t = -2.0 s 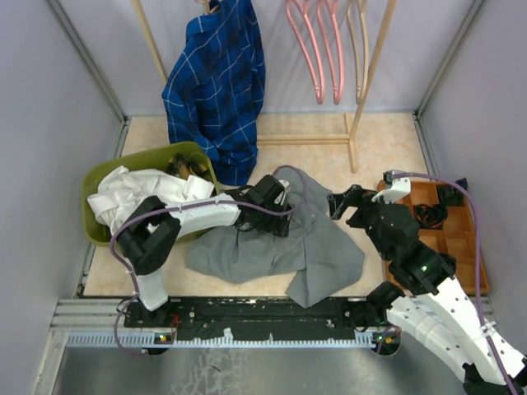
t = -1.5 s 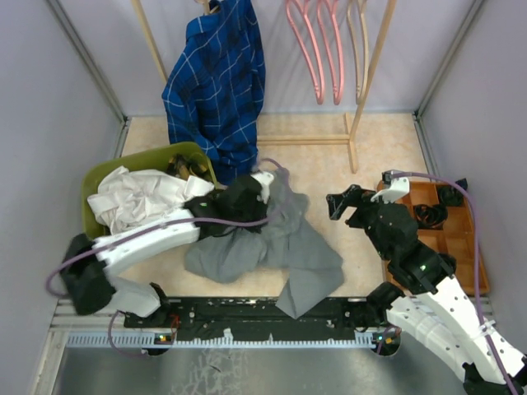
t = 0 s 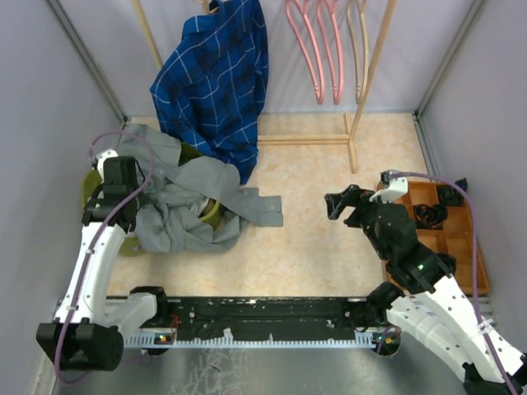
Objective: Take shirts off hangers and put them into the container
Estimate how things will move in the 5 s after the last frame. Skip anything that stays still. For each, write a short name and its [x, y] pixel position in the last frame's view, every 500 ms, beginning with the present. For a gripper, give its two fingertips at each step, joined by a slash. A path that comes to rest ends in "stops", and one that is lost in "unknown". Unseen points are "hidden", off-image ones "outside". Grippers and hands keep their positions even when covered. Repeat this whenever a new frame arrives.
gray shirt: [188, 196] [188, 198] [188, 198] [188, 198] [188, 198] [188, 198] [186, 198] [183, 198] [183, 197] [170, 190] [167, 193]
robot's left gripper: [134, 199]/[134, 199] [146, 209]/[146, 209] [165, 214]/[166, 213] [137, 194]/[164, 182] [178, 172]/[203, 172] [250, 195]/[271, 210] [237, 201]/[260, 208] [236, 217]/[251, 222] [249, 219]/[249, 219] [156, 166]/[156, 166] [122, 184]/[122, 184]

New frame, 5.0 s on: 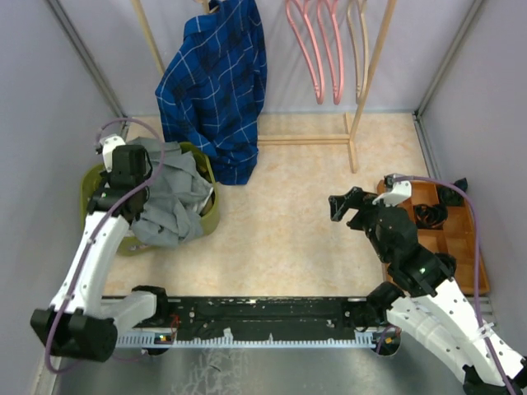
robot's left gripper: [126, 187]/[126, 187] [160, 206]/[170, 202] [136, 181]/[164, 171] [153, 202]/[177, 191] [162, 219]/[174, 215] [147, 189]/[147, 189] [165, 213]/[168, 212] [133, 179]/[159, 170] [135, 180]/[158, 169] [138, 191]/[162, 179] [137, 141]/[161, 133]
robot's right gripper: [331, 197]/[358, 202] [331, 197]/[359, 202] [328, 197]/[355, 201] [322, 197]/[349, 201] [316, 198]/[343, 201] [323, 197]/[350, 201] [323, 197]/[350, 201] [323, 197]/[351, 201] [307, 202]/[332, 198] [266, 190]/[291, 178] [238, 171]/[267, 158]

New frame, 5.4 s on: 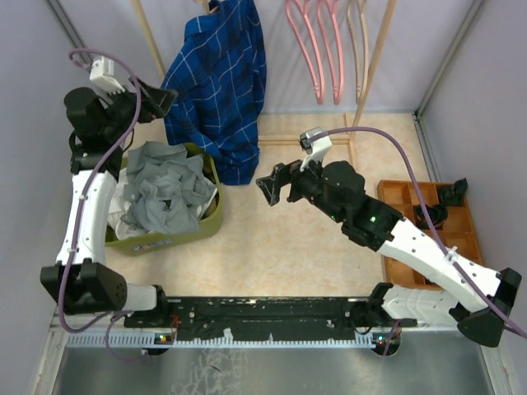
gray shirt: [167, 188] [167, 188] [167, 188] [167, 188] [167, 188] [171, 191] [178, 198] [183, 205] [185, 214] [186, 222] [186, 226]
blue plaid shirt: [217, 91] [228, 100] [229, 103] [229, 104] [230, 106] [235, 108] [244, 110] [255, 112] [265, 116] [274, 120] [279, 120]
wooden hanger: [212, 25] [215, 39] [215, 38] [214, 33] [215, 28] [225, 26] [243, 26] [259, 22] [269, 22] [277, 29] [281, 33]
green plastic bin: [154, 198] [154, 198] [154, 198] [154, 198] [154, 198] [156, 200] [159, 204] [162, 208] [166, 214] [170, 219] [171, 221]
robot's left gripper: [159, 95]/[176, 92] [249, 107]/[261, 115] [225, 125]/[244, 137] [221, 136]/[242, 146] [198, 157]/[221, 164] [188, 175]/[211, 176] [188, 178]/[211, 176] [192, 183]/[215, 181] [201, 192]/[224, 192] [206, 195]/[228, 196] [207, 196]/[229, 197]
robot's right gripper: [257, 180]/[286, 166] [271, 163]/[304, 154] [245, 118]/[280, 109] [189, 73]/[223, 64] [209, 82]/[222, 79] [222, 66]/[236, 62] [240, 58]/[255, 55] [260, 40]/[276, 37] [271, 26]/[287, 23] [287, 56]/[302, 54] [298, 81]/[307, 80]

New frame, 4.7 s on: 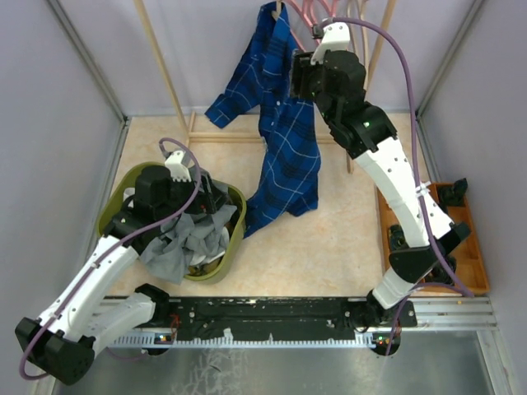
gray shirt: [186, 226] [186, 226] [186, 226] [186, 226] [186, 226] [186, 227] [187, 234] [184, 234] [173, 235] [173, 235] [171, 229]
blue plaid shirt: [278, 122] [278, 118] [277, 118] [281, 122] [282, 123] [291, 131] [328, 145] [341, 164] [340, 188] [341, 203] [329, 215]
wooden hanger: [281, 33] [278, 31] [277, 30] [283, 33] [281, 38] [282, 50] [328, 61] [331, 91] [332, 117] [330, 133] [301, 156]
green plastic bin: [171, 221] [171, 221] [171, 221] [171, 221] [171, 221] [172, 222] [176, 227] [172, 228] [162, 230] stops
robot's left gripper: [206, 195]/[229, 197] [207, 196]/[229, 198] [207, 197]/[229, 198] [215, 200]/[235, 203] [222, 196]/[239, 202] [234, 207]/[245, 216] [260, 233]/[269, 246] [253, 209]/[271, 217] [223, 186]/[244, 188] [181, 170]/[208, 163] [152, 180]/[173, 164]
robot's right gripper: [291, 73]/[314, 70] [301, 76]/[303, 76] [299, 69]/[301, 68] [307, 60]/[309, 60] [311, 63]/[313, 63] [317, 86]/[319, 85] [380, 105]/[382, 104] [387, 134]/[389, 132] [403, 163]/[405, 162] [393, 168]/[395, 166] [369, 183]/[370, 181]

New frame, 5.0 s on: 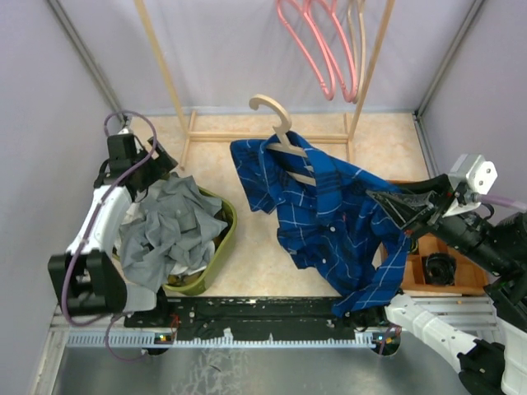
gray shirt: [171, 229] [169, 212] [167, 191] stops
blue plaid shirt: [329, 216] [324, 223] [320, 229] [314, 230] [311, 229] [311, 231] stops
wooden hanger: [299, 158] [288, 170] [284, 174] [274, 176] [268, 175] [267, 177] [266, 179] [266, 180] [266, 180] [264, 182] [262, 183]
green plastic bin: [162, 230] [163, 212] [163, 193] stops
robot's left gripper: [155, 179]/[175, 163] [161, 131]/[180, 118] [159, 137]/[177, 129] [237, 173]/[244, 175] [255, 170]/[262, 171] [252, 168]/[260, 168] [251, 171]/[260, 172] [252, 172]/[261, 173] [251, 172]/[261, 173] [250, 168]/[260, 169] [260, 172]/[262, 173]
robot's right gripper: [368, 184]/[369, 182] [368, 201]/[370, 198] [335, 185]/[336, 184] [321, 182]/[322, 181] [317, 185]/[318, 184] [313, 190]/[315, 188] [311, 191]/[312, 190] stops

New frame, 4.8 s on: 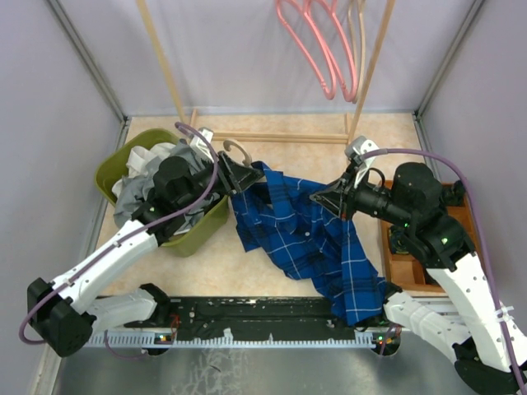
blue plaid shirt: [310, 233] [305, 231] [290, 225] [287, 223] [289, 220] [289, 219] [288, 218] [280, 219] [281, 219] [283, 217] [283, 215]
wooden hanger: [262, 184] [256, 183] [238, 183] [233, 180] [234, 176] [232, 175] [228, 175] [224, 177] [225, 176] stops
robot's left gripper: [256, 172]/[263, 173] [248, 169]/[251, 169] [226, 164]/[229, 164] [224, 159]/[227, 160] [224, 158]/[228, 158] [226, 155]/[230, 155] [226, 156]/[230, 156] [213, 156]/[217, 156] [216, 158]/[220, 158] [214, 158]/[218, 158] [223, 159]/[226, 160]
robot's right gripper: [311, 194]/[312, 192] [309, 195]/[325, 177] [306, 195]/[321, 178] [275, 231]/[287, 212] [305, 207]/[306, 206] [302, 215]/[303, 213] [320, 196]/[321, 195] [320, 207]/[329, 198] [290, 232]/[302, 212] [314, 201]/[315, 201] [324, 201]/[327, 200]

